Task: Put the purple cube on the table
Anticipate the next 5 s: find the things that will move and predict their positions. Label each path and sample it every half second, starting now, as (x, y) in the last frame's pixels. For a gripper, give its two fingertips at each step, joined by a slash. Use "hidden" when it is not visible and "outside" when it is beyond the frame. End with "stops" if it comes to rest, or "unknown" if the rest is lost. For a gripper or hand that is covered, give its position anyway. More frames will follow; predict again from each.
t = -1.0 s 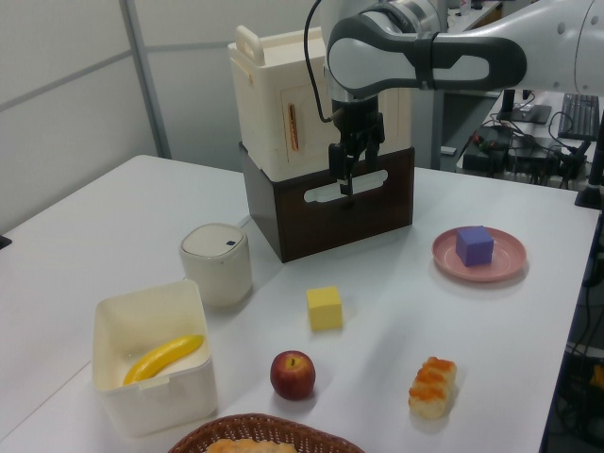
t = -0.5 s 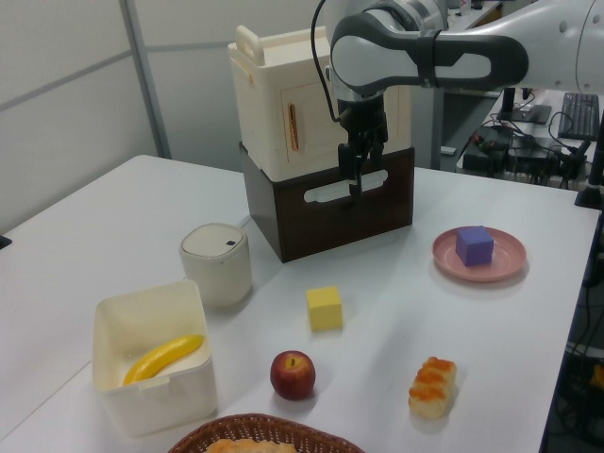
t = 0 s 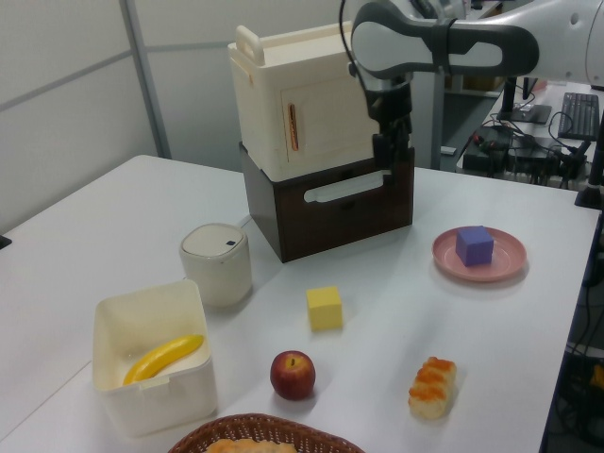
purple cube: (474, 245) (474, 245) (474, 245) (474, 245) (474, 245) (471, 243) (434, 231) (384, 265) (359, 296) stops
gripper: (403, 162)/(390, 184) (449, 163)/(447, 181) (478, 187)/(480, 204) (480, 210)/(483, 227) (477, 230)/(481, 248) (474, 233)/(478, 245) (440, 218)/(443, 231) (387, 253)/(386, 269) (367, 263)/(366, 290) (350, 233)/(348, 262) (341, 225)/(326, 255)

